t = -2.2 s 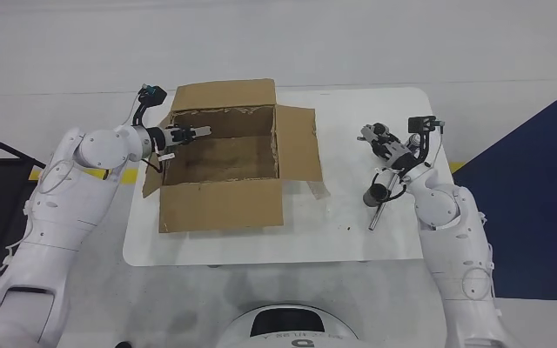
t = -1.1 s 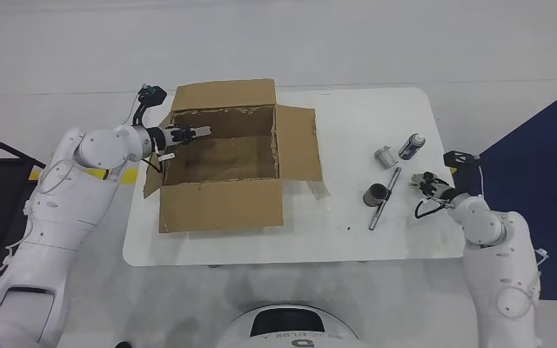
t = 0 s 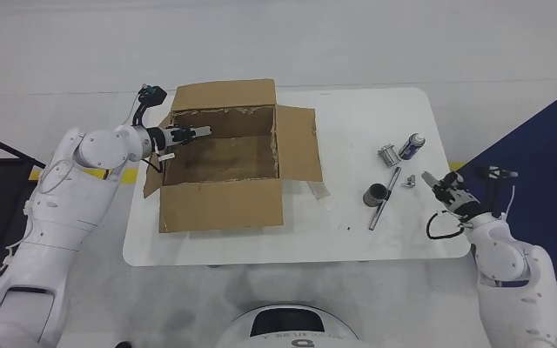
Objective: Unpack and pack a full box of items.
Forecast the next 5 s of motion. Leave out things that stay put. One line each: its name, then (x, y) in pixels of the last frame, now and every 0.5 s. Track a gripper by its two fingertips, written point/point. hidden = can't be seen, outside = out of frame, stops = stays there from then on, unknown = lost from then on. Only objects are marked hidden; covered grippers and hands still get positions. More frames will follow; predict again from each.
small metal elbow fitting: (409, 182) (409, 182) (409, 182) (409, 182) (409, 182) (409, 182) (412, 181) (422, 180) (397, 175) (349, 167) (301, 158)
robot's left gripper: (179, 133)/(211, 129) (179, 133)/(211, 129) (179, 133)/(211, 129) (179, 133)/(211, 129) (179, 133)/(211, 129) (179, 133)/(211, 129) (179, 133)/(211, 129) (179, 133)/(211, 129) (179, 133)/(211, 129) (176, 121)/(203, 115) (136, 136)/(160, 116)
robot's right gripper: (423, 172)/(448, 176) (421, 175)/(459, 180) (421, 175)/(459, 180) (410, 173)/(452, 179) (397, 176)/(431, 177) (399, 178)/(425, 179) (409, 179)/(413, 179) (421, 176)/(422, 176) (428, 173)/(429, 173) (360, 153)/(361, 153) (295, 150)/(295, 150)

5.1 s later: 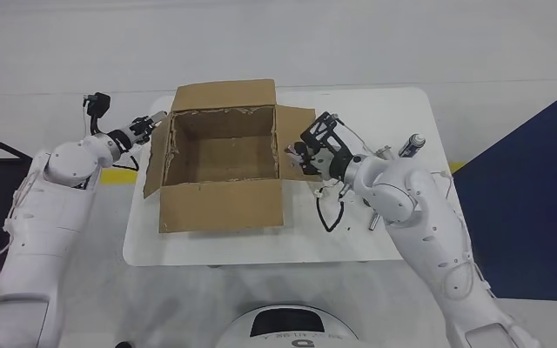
cardboard box: (230, 157) (238, 157) (255, 160) (261, 162) stops
small metal elbow fitting: (292, 157) (298, 158) (284, 155) (269, 158) (264, 165) (259, 171) stops
blue spray can: (412, 146) (412, 146) (412, 146) (412, 146) (412, 146) (412, 146) (412, 146) (412, 146) (413, 144) (416, 138) (415, 132)
robot's left gripper: (142, 132)/(165, 112) (175, 124)/(201, 109) (195, 122)/(219, 109) (175, 128)/(193, 111) stops
robot's right gripper: (291, 150)/(292, 149) (293, 151)/(294, 150) (291, 147)/(292, 147) (257, 151)/(257, 150) (252, 164)/(266, 152) (242, 138)/(266, 119) (347, 138)/(390, 130) (405, 133)/(451, 152) (403, 128)/(446, 147) (404, 128)/(434, 141) (414, 132)/(423, 135)

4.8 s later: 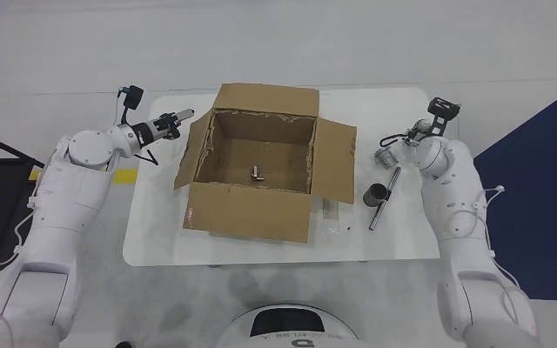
blue spray can: (418, 133) (411, 130) (404, 127) (364, 121) (296, 128) (260, 146) (260, 152) stops
silver flanged cylinder: (386, 157) (386, 157) (387, 157) hidden (388, 157) (387, 157) hidden hidden (387, 157) (383, 157) (379, 144)
robot's right gripper: (409, 130)/(428, 139) (412, 132)/(421, 136) (402, 131)/(411, 133) (368, 119)/(379, 118) (285, 134)/(294, 127) (271, 155)/(275, 152) (256, 145)/(276, 129) (365, 127)/(401, 129) (381, 147)/(405, 150) (375, 152)/(396, 153) (368, 140)/(385, 142)

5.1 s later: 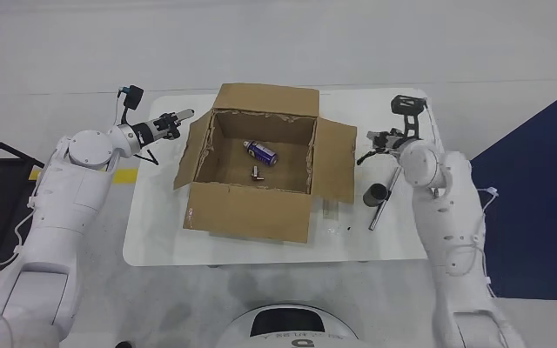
silver flanged cylinder: (378, 142) (331, 151) (284, 160) (247, 170) (245, 177) stops
dark hollow cylinder: (375, 195) (375, 195) (375, 195) (375, 195) hidden (375, 195) (375, 195) (375, 190) (373, 177) (365, 166) (325, 161)
robot's right gripper: (372, 133)/(389, 135) (299, 136)/(316, 127) (248, 159)/(261, 146) (241, 163)/(253, 151) (254, 163)/(289, 126) (360, 178)/(400, 168) (377, 186)/(398, 187) (376, 190)/(397, 191) (379, 186)/(380, 186) (385, 156)/(385, 156) (333, 146)/(333, 145)

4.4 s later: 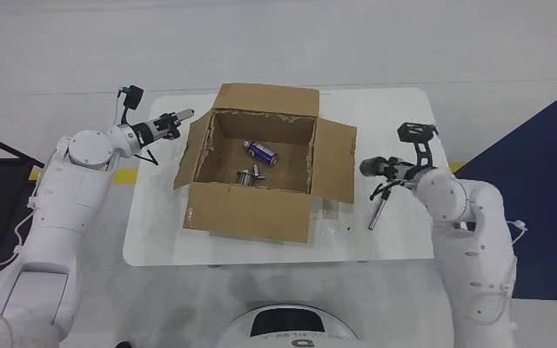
dark hollow cylinder: (372, 167) (333, 162) (294, 157) (277, 157) (275, 160) stops
long metal rod: (385, 198) (385, 198) (385, 198) (385, 198) (385, 198) (385, 198) (385, 198) (385, 198) (384, 198) (382, 188) (385, 170)
robot's right gripper: (384, 164)/(385, 164) (352, 146)/(353, 146) (282, 137)/(282, 136) (279, 154)/(279, 154) (255, 151)/(289, 125) (336, 157)/(387, 156) (370, 183)/(402, 192) (375, 187)/(395, 193) (386, 194)/(387, 194) (382, 184)/(383, 184) (383, 167)/(383, 167)

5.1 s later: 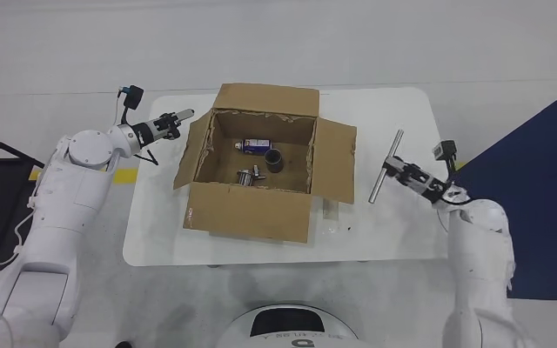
long metal rod: (386, 166) (353, 151) (316, 142) (272, 142) (269, 160) (256, 171) (249, 177) stops
robot's left gripper: (175, 128)/(193, 111) (175, 128)/(193, 111) (175, 128)/(193, 111) (175, 128)/(193, 111) (175, 128)/(193, 111) (175, 128)/(193, 111) (175, 128)/(193, 111) (175, 128)/(193, 111) (175, 128)/(193, 111) (175, 128)/(193, 111) (149, 138)/(166, 121)
robot's right gripper: (385, 159)/(385, 160) (360, 145)/(360, 145) (308, 130)/(308, 130) (269, 136)/(270, 136) (265, 151)/(266, 151) (248, 159)/(274, 133) (311, 145)/(336, 124) (356, 143)/(365, 134) (336, 144)/(340, 144) (330, 141)/(324, 137) (274, 153)/(281, 143)

